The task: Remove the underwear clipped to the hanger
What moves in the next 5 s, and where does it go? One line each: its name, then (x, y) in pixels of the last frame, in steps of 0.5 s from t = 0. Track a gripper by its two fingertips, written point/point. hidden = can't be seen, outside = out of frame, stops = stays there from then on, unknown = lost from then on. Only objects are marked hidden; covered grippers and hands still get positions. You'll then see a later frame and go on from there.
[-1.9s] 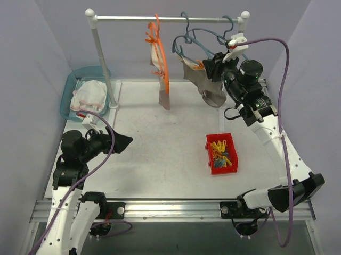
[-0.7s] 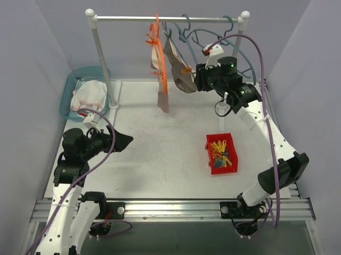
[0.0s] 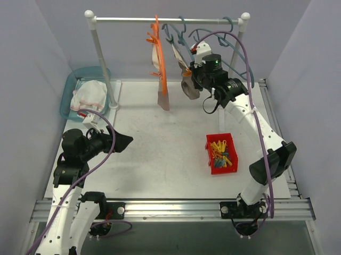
teal hanger: (181, 44) (187, 44) (194, 47) (191, 70) (175, 121) (165, 132) (163, 133) (163, 133) (164, 132) (167, 134) (164, 152)
grey underwear: (188, 76) (189, 74) (192, 77) (187, 96) (182, 133) (185, 141) (185, 142) (185, 142) (185, 142) (186, 142) (183, 151)
orange clothespin: (187, 73) (190, 71) (196, 75) (196, 99) (179, 147) (167, 158) (165, 159) (165, 159) (165, 159) (159, 154) (163, 120)
teal clothespin: (170, 40) (175, 37) (180, 38) (178, 61) (164, 117) (157, 127) (156, 127) (156, 127) (158, 126) (160, 128) (153, 145)
robot's left gripper: (119, 138)/(132, 138) (119, 138)/(132, 138) (119, 138)/(132, 138) (120, 136)/(133, 136) (134, 145)/(144, 145) (149, 162)/(160, 159) (152, 161)/(165, 155) (159, 159)/(167, 155) (165, 158)/(165, 158) (156, 153)/(157, 152) (158, 119)/(159, 119)
robot's right gripper: (192, 78)/(192, 78) (193, 72)/(194, 71) (199, 84)/(200, 84) (203, 101)/(204, 101) (183, 155)/(184, 155) (170, 164)/(170, 164) (167, 166)/(168, 165) (167, 165)/(168, 165) (168, 164)/(169, 164) (171, 166)/(171, 166) (170, 183)/(171, 183)

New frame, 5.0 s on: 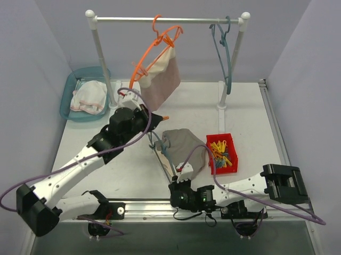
teal hanger: (164, 154) (163, 166) (165, 165) (165, 165) (165, 162) (165, 159) (164, 156) (165, 155) (165, 153) (167, 153) (170, 155)
grey underwear: (183, 152) (183, 162) (184, 162) (184, 162) (185, 161) (185, 160) (184, 160) (184, 159) (184, 158) (178, 157) (170, 156)
orange clothespin: (164, 118) (201, 114) (214, 145) (219, 154) stops
teal clothespin: (153, 147) (151, 161) (153, 160) (153, 160) (154, 156) (154, 153) (155, 150) (155, 149) (156, 148) (157, 144) (157, 137)
orange hanger with pink underwear: (157, 64) (157, 64) (158, 65) (152, 61) (142, 62) (142, 63) (143, 64) (144, 62) (143, 63) stops
robot's left gripper: (161, 117)/(161, 117) (199, 111)/(199, 111) (212, 127)/(221, 132) (160, 96)/(174, 95) (141, 132)/(156, 130) (138, 149)/(153, 145) (145, 150)/(160, 147) (151, 148)/(159, 146) (155, 148)/(156, 148) (153, 146)/(154, 146) (154, 135)/(155, 135)
robot's right gripper: (170, 186)/(171, 185) (168, 204)/(169, 204) (169, 204)/(170, 204) (170, 204)/(171, 203) (171, 198)/(172, 198) (169, 195)/(170, 195) (168, 195)/(168, 194) (167, 194)/(168, 194) (168, 191)/(169, 191) (171, 189)/(172, 189) (173, 190)/(174, 189)

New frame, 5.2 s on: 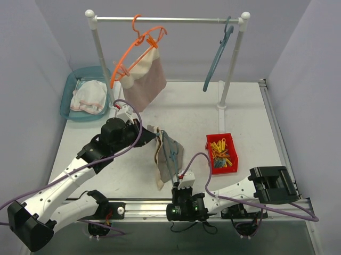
teal hanger: (170, 156) (169, 157) (169, 159) (167, 161) (166, 162) (166, 162) (167, 160) (171, 153) (173, 148) stops
grey underwear: (167, 156) (165, 158) (164, 161) (161, 164) stops
teal clothespin: (157, 135) (170, 124) (183, 113) (202, 116) (217, 128) (215, 142) (215, 146) stops
robot's left gripper: (153, 135)/(154, 135) (151, 132)/(152, 132) (168, 114)/(169, 114) (202, 117)/(203, 117) (217, 126)/(219, 126) (212, 129)/(222, 131) (188, 104)/(199, 107) (158, 128)/(172, 131) (140, 135)/(156, 138) (135, 139)/(151, 141) (135, 139)/(151, 141)
robot's right gripper: (173, 191)/(174, 190) (176, 192)/(176, 192) (174, 193)/(175, 193) (171, 197)/(172, 197) (171, 198)/(171, 198) (171, 198)/(171, 198) (170, 198)/(171, 198) (173, 192)/(174, 192) (175, 185)/(176, 185) stops

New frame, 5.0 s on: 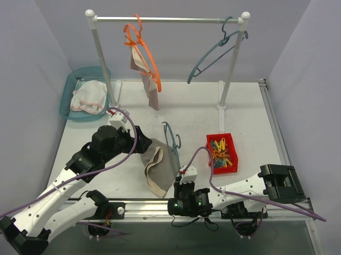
teal hanger: (173, 147) (172, 147) (172, 147) (171, 146) (188, 126) (197, 85) (200, 50) (200, 39) (198, 41) (199, 47) (204, 48)
robot's left gripper: (135, 139)/(151, 141) (135, 139)/(151, 141) (136, 140)/(152, 142) (136, 142)/(152, 143) (136, 143)/(152, 144) (135, 145)/(151, 146) (134, 144)/(149, 146) (133, 145)/(148, 147) (133, 145)/(148, 148) (142, 137)/(154, 146) (137, 127)/(153, 135)
robot's right gripper: (176, 184)/(176, 184) (175, 184)/(176, 184) (175, 184)/(175, 183) (175, 183)/(175, 183) (183, 172)/(184, 172) (203, 123)/(204, 123) (203, 91)/(204, 91) (199, 76)/(200, 76) (199, 75)/(200, 75) (194, 81)/(213, 79) (204, 92)/(224, 91)

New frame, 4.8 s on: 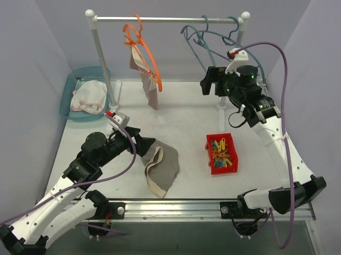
robot's left gripper: (140, 130)/(155, 138) (142, 128)/(158, 136) (152, 128)/(167, 140) (165, 136)/(175, 151) (165, 135)/(175, 150) (164, 135)/(174, 150) (166, 135)/(176, 151) (158, 135)/(160, 137) (133, 137)/(151, 141) (126, 141)/(144, 143) (115, 144)/(132, 143)
robot's right gripper: (201, 83)/(221, 81) (197, 126)/(215, 122) (199, 143)/(216, 141) (199, 144)/(215, 141) (198, 143)/(215, 141) (198, 143)/(214, 141) (196, 145)/(212, 142) (194, 145)/(209, 142) (175, 160)/(191, 155) (159, 166)/(176, 160) (146, 163)/(164, 158)

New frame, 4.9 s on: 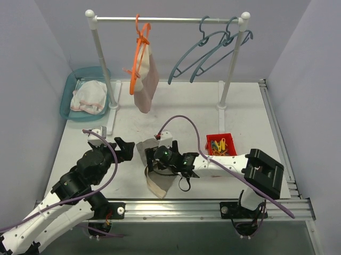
grey underwear: (160, 165) (160, 165) (160, 165) (161, 165) (156, 158) (117, 130) (85, 106) (89, 98) stops
robot's left gripper: (116, 144)/(134, 143) (110, 145)/(127, 143) (130, 152)/(147, 153) (140, 167)/(156, 166) (153, 165)/(153, 165) (110, 116)/(111, 116) (73, 83)/(73, 83) (72, 81)/(89, 73) (106, 91)/(126, 89) (116, 121)/(133, 122) (123, 129)/(139, 132)
robot's right gripper: (148, 163)/(165, 158) (147, 166)/(165, 163) (170, 144)/(188, 148) (177, 149)/(196, 152) (174, 152)/(193, 151) (173, 154)/(191, 152) (171, 156)/(189, 153) (173, 154)/(191, 151) (210, 135)/(230, 138) (247, 136)/(247, 136) (222, 125)/(240, 131)

